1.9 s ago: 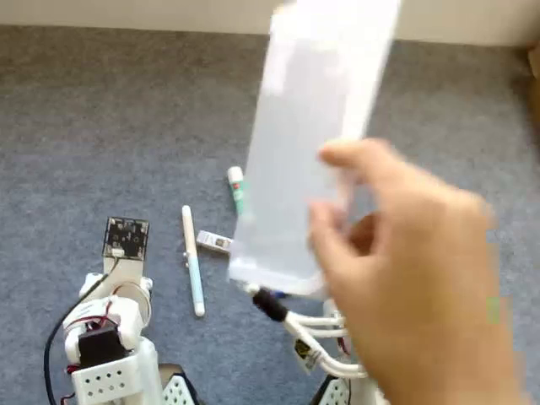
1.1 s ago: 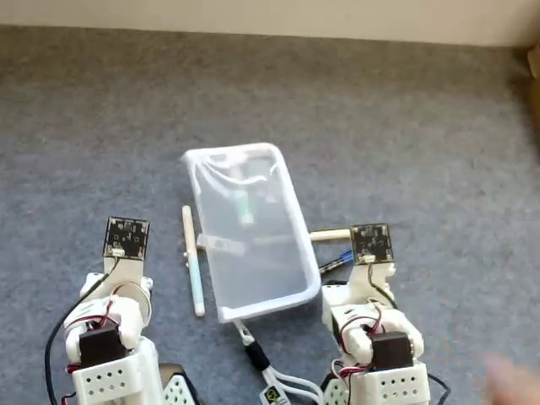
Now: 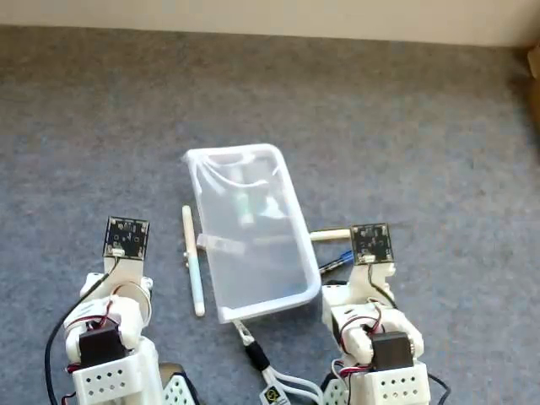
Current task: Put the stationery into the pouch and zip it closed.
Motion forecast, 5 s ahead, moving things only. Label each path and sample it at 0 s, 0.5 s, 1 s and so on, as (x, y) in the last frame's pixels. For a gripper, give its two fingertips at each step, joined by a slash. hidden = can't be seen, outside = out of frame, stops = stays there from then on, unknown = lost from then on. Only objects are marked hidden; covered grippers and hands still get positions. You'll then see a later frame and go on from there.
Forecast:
left gripper: (132, 285)/(142, 285) (132, 285)/(142, 285) (132, 285)/(142, 285) (130, 276)/(140, 276) (130, 274)/(140, 274) (130, 275)/(140, 275) (131, 275)/(141, 275) (131, 275)/(141, 275) (132, 275)/(142, 276) (127, 275)/(137, 275) (126, 275)/(137, 275)
right gripper: (332, 283)/(343, 282) (332, 283)/(343, 282) (332, 283)/(343, 282) (345, 271)/(356, 272) (348, 261)/(358, 261) (348, 251)/(357, 250) (345, 245)/(354, 243) (324, 255)/(334, 253) (283, 283)/(295, 276) (264, 308)/(281, 297) (256, 322)/(276, 310)

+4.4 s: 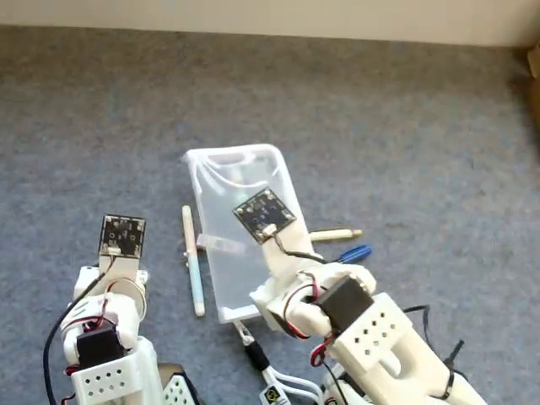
translucent white zipper pouch: (252, 231) (253, 232) (253, 234) (253, 232) (246, 219) (222, 207) (216, 205) stops
right gripper: (266, 305)/(283, 294) (257, 319)/(277, 307) (249, 333)/(271, 320) (242, 341)/(267, 328) (241, 330)/(266, 316) (242, 323)/(265, 308) (240, 329)/(263, 314) (240, 335)/(263, 321) (243, 337)/(264, 324) (245, 336)/(261, 326) (248, 334)/(259, 327)

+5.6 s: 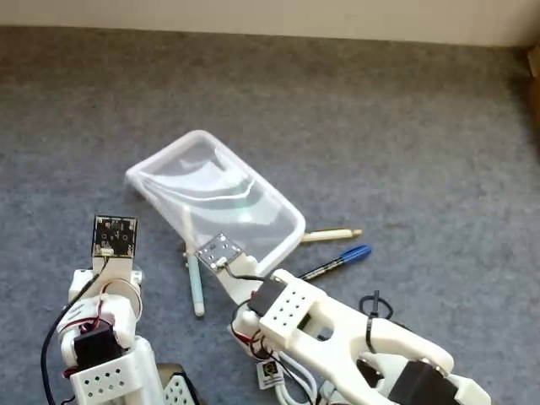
translucent white zipper pouch: (217, 207) (217, 208) (212, 202) (208, 201) (209, 191) (209, 185) (207, 181) (207, 180) stops
left gripper: (122, 275)/(134, 273) (122, 275)/(134, 273) (121, 265)/(139, 256) (131, 241)/(178, 231) (133, 247)/(193, 240) (145, 250)/(212, 250) (151, 245)/(213, 249) (152, 244)/(212, 248) (151, 242)/(212, 246) (151, 241)/(202, 243) (147, 239)/(175, 239)
right gripper: (251, 337)/(262, 329) (249, 333)/(259, 326) (232, 310)/(243, 301) (219, 295)/(229, 288) (221, 271)/(233, 264) (219, 259)/(231, 251) (216, 260)/(229, 252) (215, 262)/(228, 254) (218, 269)/(231, 261) (220, 271)/(232, 264) (226, 265)/(237, 259)

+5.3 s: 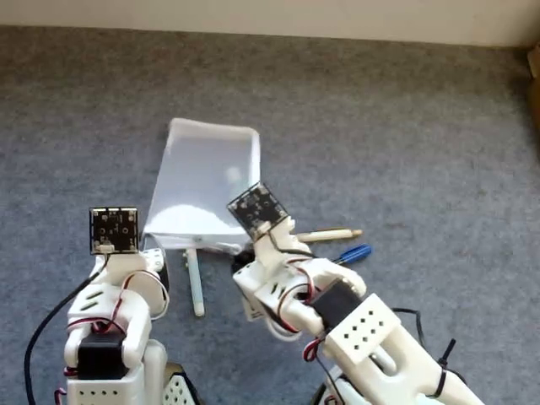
translucent white zipper pouch: (207, 186) (203, 183) (200, 181) (204, 180) (213, 186) (214, 191) (207, 196) (198, 201) (187, 202) (176, 204) (162, 200)
green and white glue stick: (241, 197) (241, 197) (241, 197) (241, 197) (241, 197) (241, 197) (239, 198) (236, 199) (235, 200) stops
left gripper: (141, 237)/(148, 235) (139, 235)/(146, 233) (137, 234)/(144, 232) (131, 235)/(153, 233) (135, 238)/(179, 236) (138, 239)/(186, 238) (138, 239)/(168, 238) (138, 240)/(144, 238) (127, 241)/(134, 239) (116, 243)/(123, 240) (95, 218)/(103, 214)
right gripper: (235, 257)/(246, 251) (252, 246)/(263, 239) (270, 236)/(280, 228) (278, 237)/(288, 230) (257, 255)/(268, 248) (253, 261)/(265, 253) (259, 263)/(270, 255) (266, 265)/(277, 257) (275, 252)/(295, 244) (285, 240)/(313, 231) (285, 244)/(320, 232)

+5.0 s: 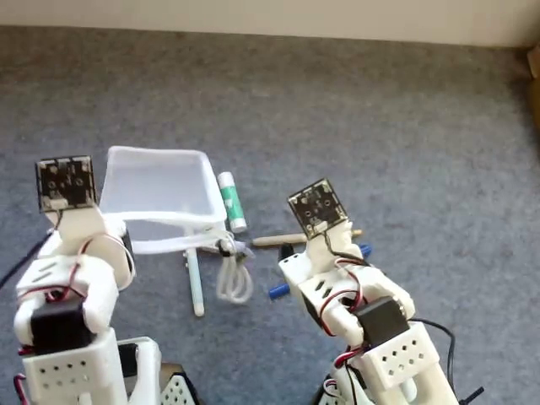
translucent white zipper pouch: (162, 200) (152, 207) (132, 214) (129, 214) (125, 214) (124, 214) (124, 214) (123, 213) (123, 210) (127, 207) (127, 206)
green and white glue stick: (232, 202) (232, 202) (232, 202) (232, 202) (232, 202) (232, 202) (235, 206) (239, 210) (250, 209) (256, 210) (251, 207)
left gripper: (95, 218)/(103, 214) (84, 207)/(91, 203) (67, 219)/(74, 214) (64, 221)/(72, 217) (61, 221)/(69, 217) (61, 221)/(68, 217) (60, 221)/(68, 217) (60, 221)/(67, 216) (59, 219)/(67, 214) (63, 216)/(71, 212) (64, 216)/(71, 211)
right gripper: (285, 244)/(320, 232) (285, 244)/(320, 232) (280, 228)/(315, 217) (254, 204)/(288, 191) (218, 194)/(251, 178) (213, 199)/(245, 183) (217, 202)/(246, 187) (224, 204)/(250, 191) (238, 202)/(260, 194) (244, 201)/(262, 195) (238, 197)/(257, 190)

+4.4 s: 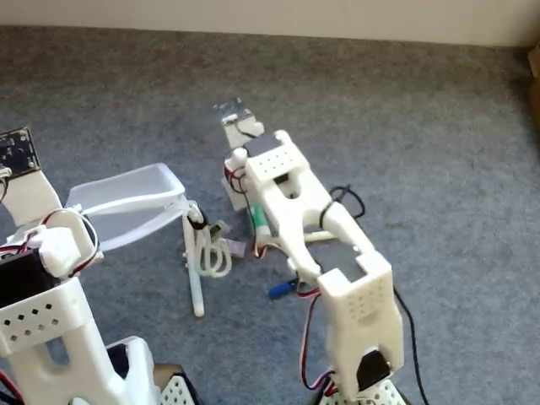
green and white glue stick: (256, 210) (252, 207) (247, 204) (241, 206) (236, 209) (239, 203) (228, 193) (206, 178) (179, 196) (160, 195) (146, 195)
right gripper: (245, 202)/(262, 197) (239, 197)/(258, 191) (234, 193)/(254, 186) (224, 196)/(247, 185) (216, 204)/(242, 188) (221, 201)/(246, 184) (209, 190)/(236, 172) (186, 174)/(215, 156) (158, 192)/(187, 171) (140, 193)/(168, 171) (127, 193)/(155, 172)

